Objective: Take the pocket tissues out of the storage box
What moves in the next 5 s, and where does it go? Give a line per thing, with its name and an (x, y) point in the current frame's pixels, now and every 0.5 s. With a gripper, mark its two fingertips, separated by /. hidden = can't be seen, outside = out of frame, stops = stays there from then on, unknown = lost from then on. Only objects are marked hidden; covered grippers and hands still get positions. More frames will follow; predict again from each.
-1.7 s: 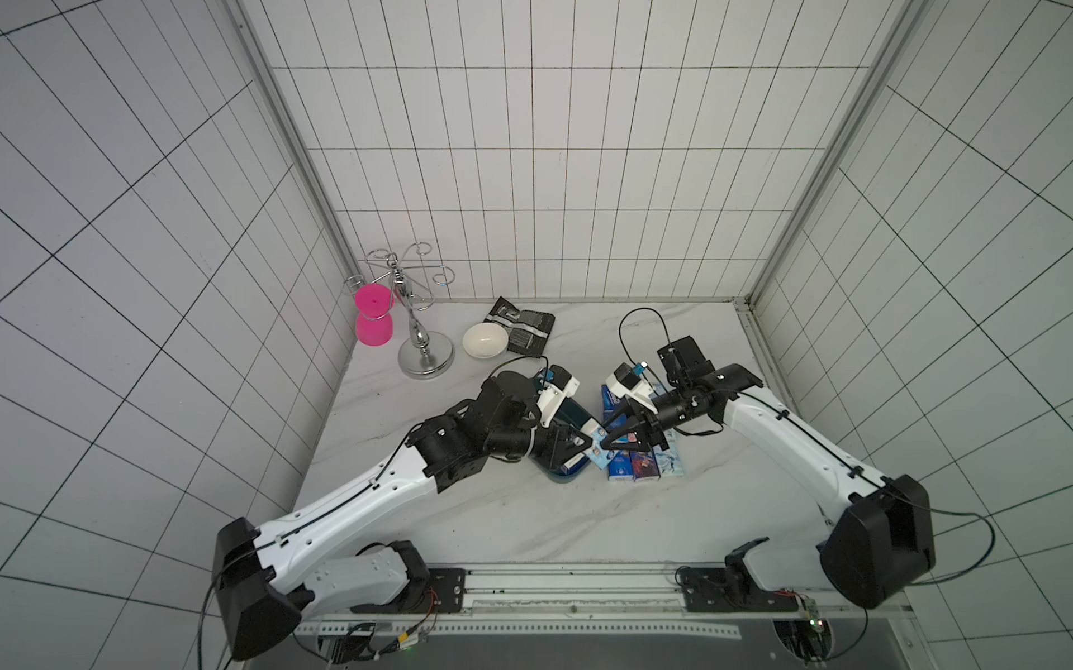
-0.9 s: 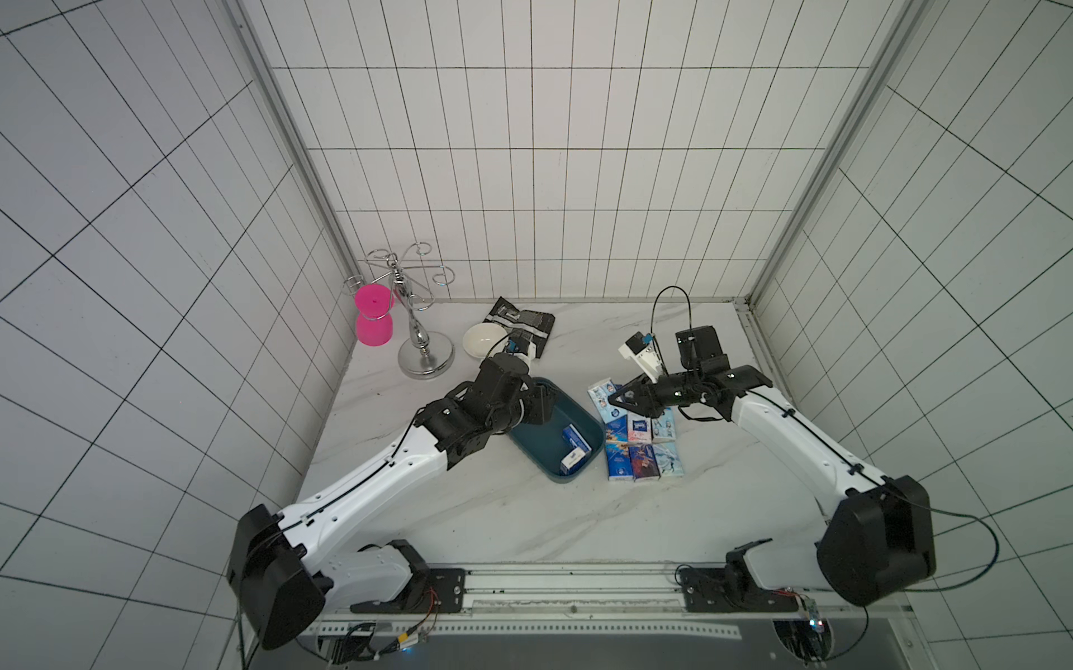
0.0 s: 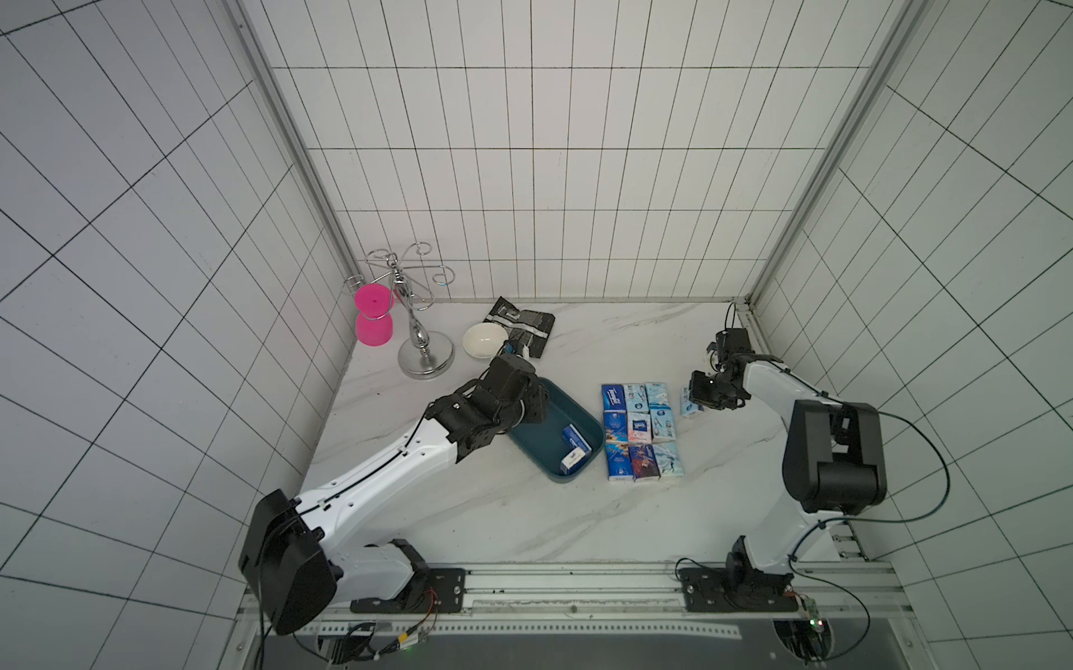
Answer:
robot's left gripper: (528, 396)/(547, 396) (528, 393)/(547, 392) (528, 393)/(547, 393) (527, 393)/(546, 392) (524, 392)/(543, 392) (523, 393)/(543, 392) (541, 413)/(561, 414) (556, 428)/(577, 429) (564, 429)/(583, 430) (569, 429)/(576, 429) (563, 408)/(568, 407)
robot's right gripper: (691, 398)/(700, 400) (697, 397)/(714, 401) (704, 400)/(712, 402) (687, 396)/(695, 397) (681, 395)/(690, 396) (680, 395)/(691, 396) (686, 371)/(700, 372) (673, 374)/(687, 375) (673, 376)/(686, 376) (666, 379)/(679, 379) (642, 383)/(655, 381)

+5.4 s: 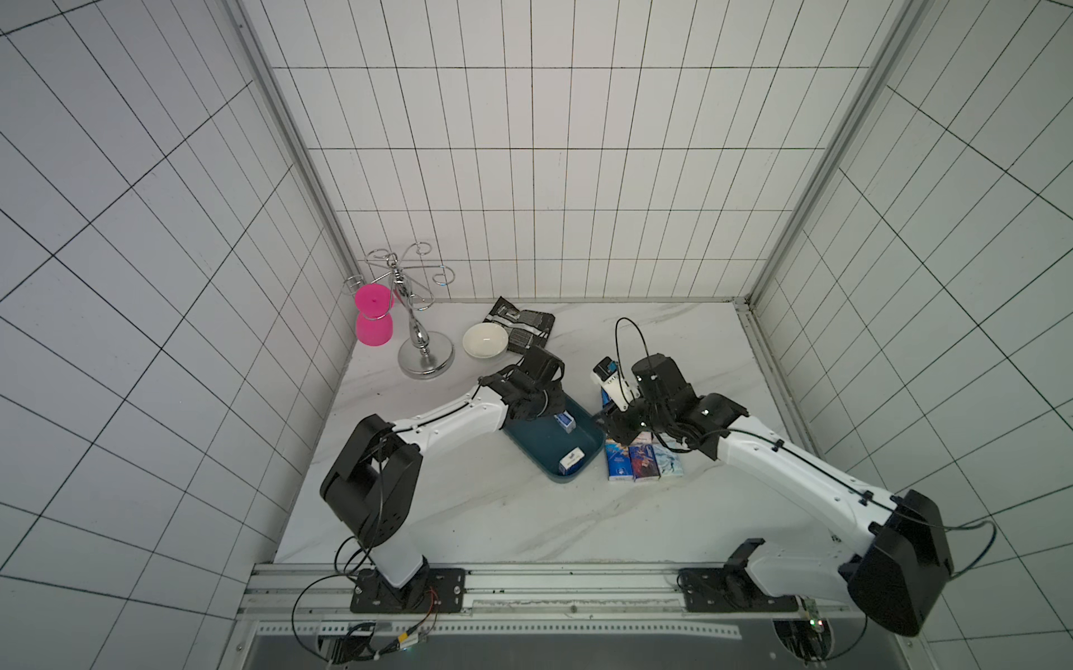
blue and white tissue pack: (565, 420) (565, 412) (563, 410) (562, 412) (598, 399) (634, 386) (699, 399) (696, 425) (696, 432) (699, 435) (702, 439)
robot's left gripper: (551, 401)/(557, 400) (551, 394)/(556, 393) (550, 393)/(555, 392) (549, 396)/(555, 395) (548, 400)/(561, 396) (522, 384)/(539, 377) (517, 392)/(534, 384) stops
robot's right gripper: (594, 418)/(606, 407) (571, 425)/(583, 409) (562, 424)/(574, 409) (559, 419)/(571, 404) (564, 417)/(569, 410) (612, 399)/(618, 395) (696, 404)/(704, 406) (696, 427)/(702, 431) (693, 433)/(706, 441) (701, 436)/(716, 446) (705, 435)/(723, 445)

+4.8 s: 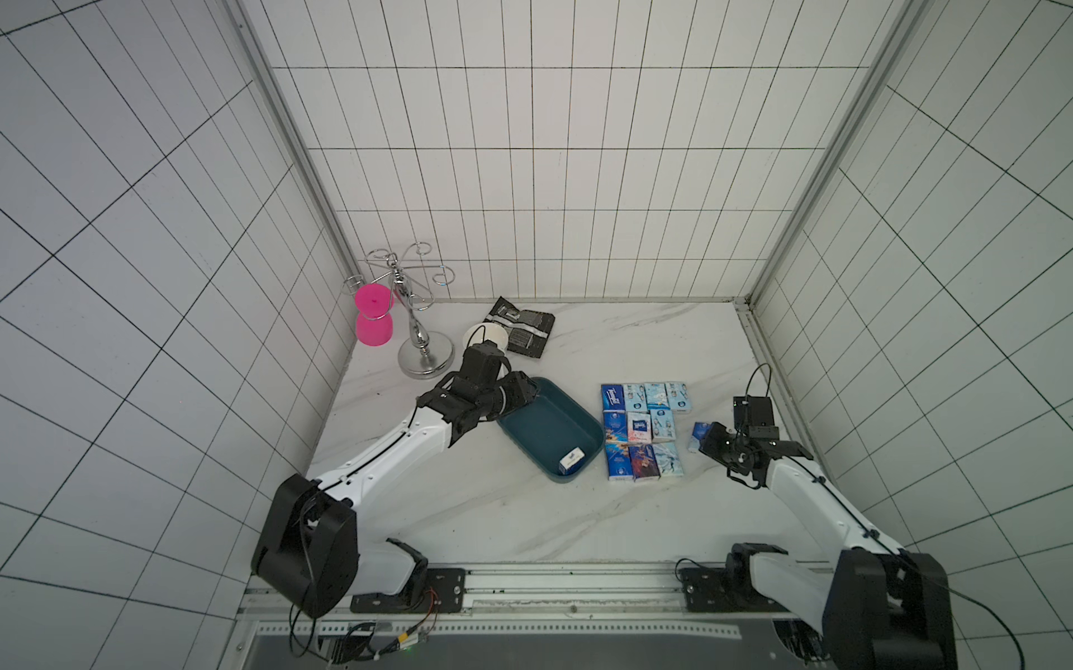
robot's right gripper: (702, 439)/(718, 449) (710, 434)/(726, 444) (714, 437)/(726, 445) (713, 440)/(726, 449) (711, 441)/(718, 447) (700, 430)/(705, 433) (697, 429)/(706, 434) (696, 430)/(707, 438) (696, 430)/(701, 433) (700, 425)/(707, 428) (703, 421)/(717, 428)

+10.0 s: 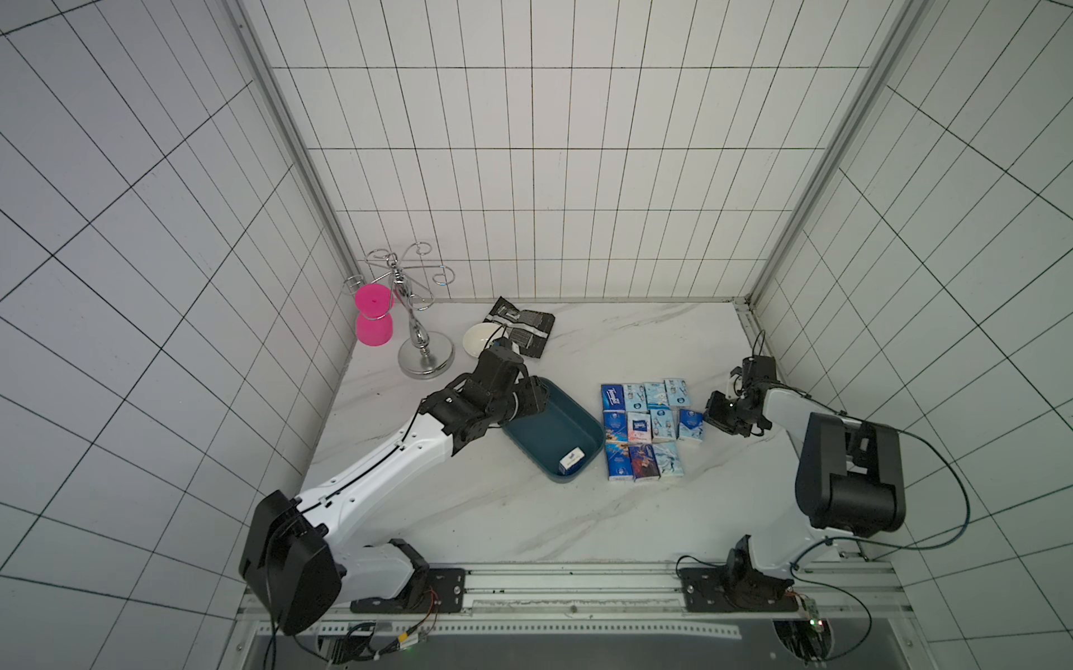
dark blue tissue pack with white side: (572, 459) (572, 459) (572, 459) (572, 459) hidden hidden hidden hidden (658, 439) (710, 479) (707, 476)
robot's left gripper: (529, 396)/(547, 391) (528, 396)/(547, 391) (528, 396)/(547, 391) (527, 394)/(546, 389) (550, 428)/(572, 433) (555, 457)/(576, 469) (562, 453)/(575, 461) (566, 437)/(572, 440) (654, 432)/(660, 437) (703, 468)/(708, 473) (695, 466)/(703, 473)
robot's right gripper: (702, 417)/(710, 421) (695, 414)/(704, 418) (701, 412)/(711, 416) (702, 390)/(711, 394) (693, 367)/(708, 370) (699, 379)/(715, 382) (697, 380)/(713, 384) (694, 382)/(710, 385) (741, 381)/(757, 390) (748, 387)/(763, 398) (743, 394)/(758, 404)

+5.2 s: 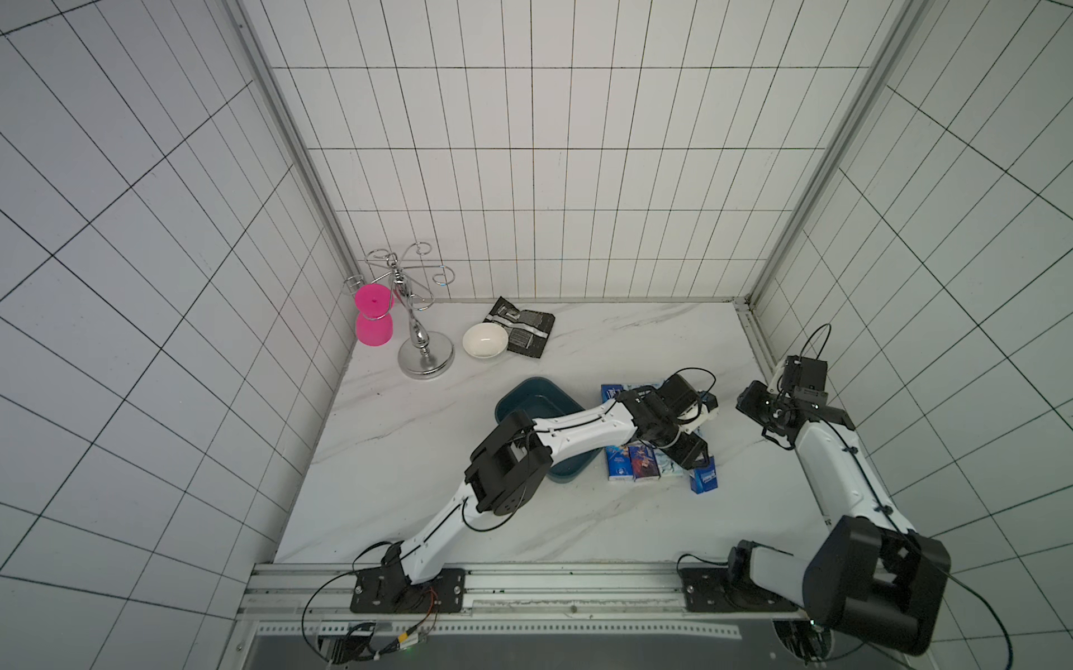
robot's left gripper: (696, 455)/(710, 466) (657, 411)/(674, 421) (609, 398)/(629, 405) (609, 384)/(630, 390) (593, 383)/(614, 389) (592, 384)/(613, 390) (590, 389)/(611, 394) stops
robot's right gripper: (739, 396)/(754, 406) (720, 404)/(736, 412) (703, 440)/(720, 449) (701, 462)/(716, 478) (699, 477)/(714, 494) (696, 471)/(707, 485) (695, 464)/(704, 477) (692, 462)/(701, 476) (709, 450)/(718, 459) (714, 453)/(721, 460) (707, 463)/(714, 470)

